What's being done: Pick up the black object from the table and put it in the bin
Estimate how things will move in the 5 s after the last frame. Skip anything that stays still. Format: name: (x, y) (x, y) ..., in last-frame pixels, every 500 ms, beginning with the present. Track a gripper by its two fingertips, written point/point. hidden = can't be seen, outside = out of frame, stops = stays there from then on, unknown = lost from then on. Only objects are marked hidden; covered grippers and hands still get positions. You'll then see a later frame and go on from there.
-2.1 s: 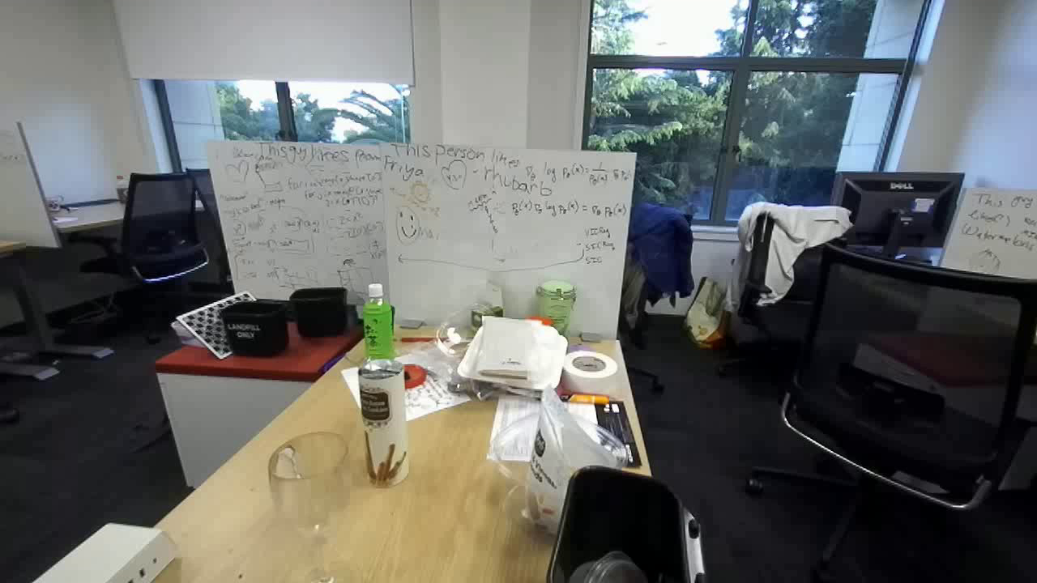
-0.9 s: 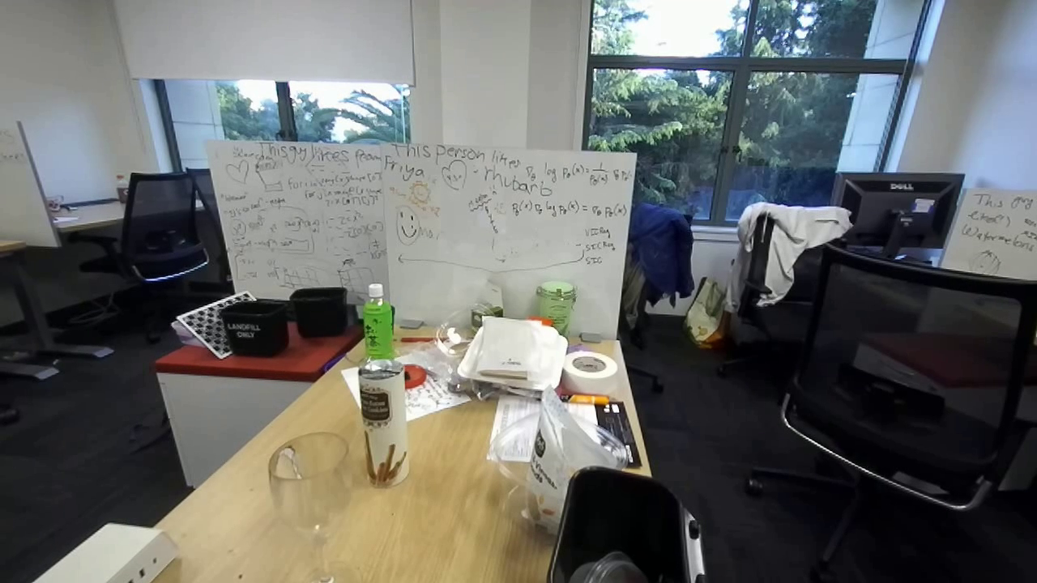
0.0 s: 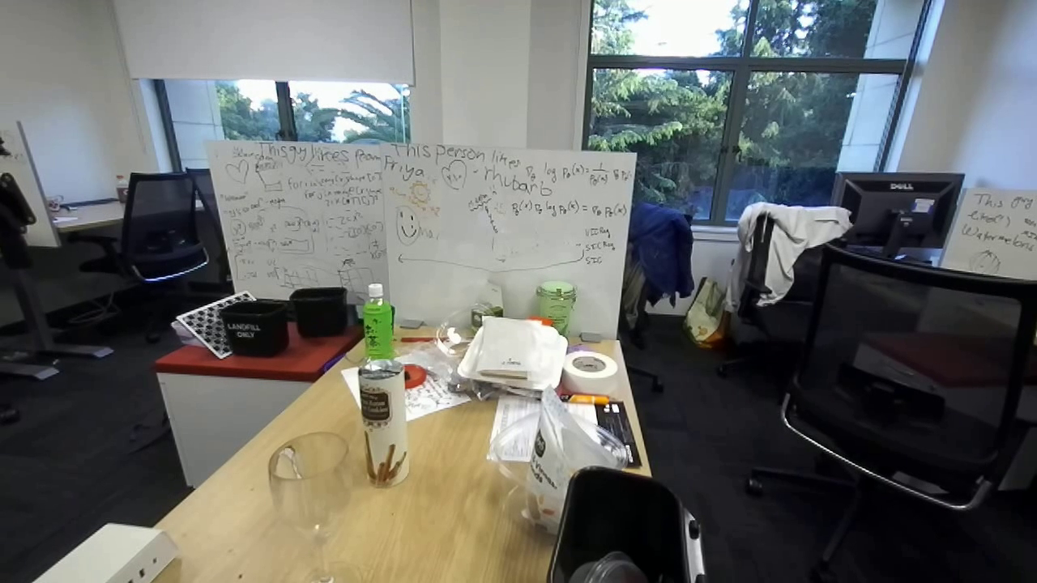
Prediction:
gripper: outside/(27, 266) outside/(38, 287) (36, 317)/(121, 298) (83, 360)/(171, 350) (89, 366)/(177, 360) (124, 381)/(206, 379) (175, 435)/(247, 432) (216, 458)/(281, 449) (239, 462)/(299, 449) (240, 471)/(299, 459) (246, 479)/(301, 468)

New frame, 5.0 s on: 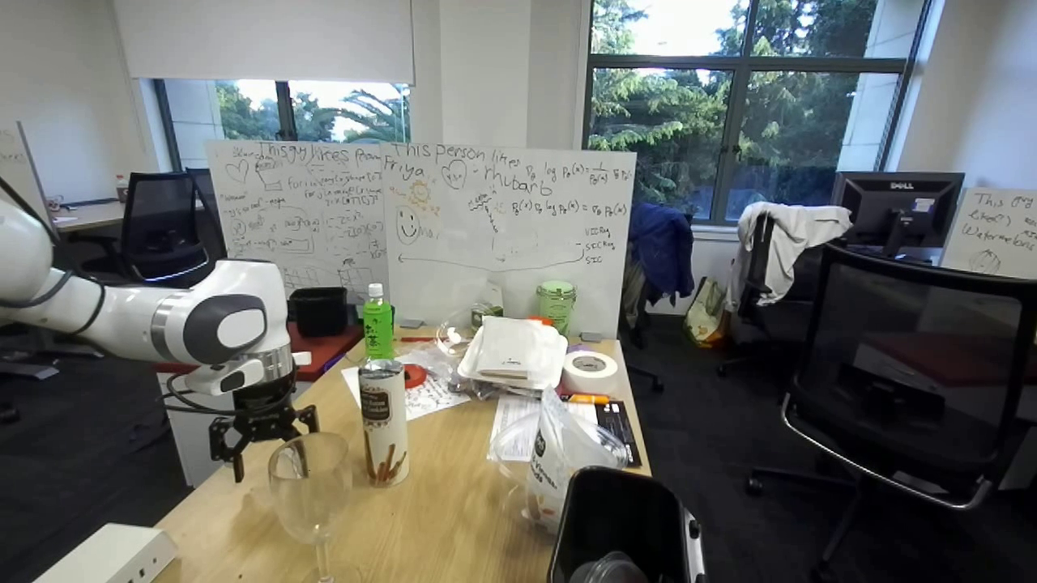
small thin black object: (296, 465) (296, 465) (296, 465) (290, 466) (293, 459) (350, 402) (407, 344) (456, 321) (486, 367) (516, 413) hidden
gripper: (246, 479)/(301, 468) (253, 486)/(302, 477) (257, 487)/(301, 478) (281, 483)/(295, 480) (273, 482)/(283, 480) (292, 409)/(302, 408) (382, 312)/(391, 312) (455, 326)/(464, 327) (427, 342)/(436, 344) (455, 373)/(463, 378) (581, 514)/(591, 527)

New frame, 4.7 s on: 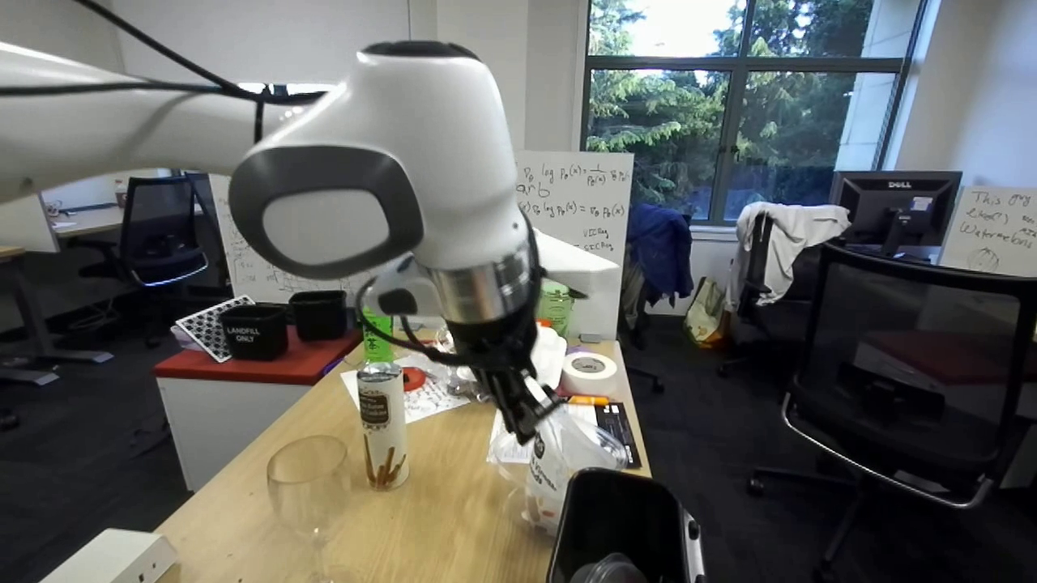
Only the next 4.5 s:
gripper: (519, 428)/(528, 436) (594, 581)/outside (568, 581)/outside (553, 552)/(561, 566) (570, 531)/(578, 544) (575, 507)/(583, 519) (604, 532)/(612, 545) (597, 529)/(621, 575) (569, 402)/(613, 460) (513, 356)/(561, 391)

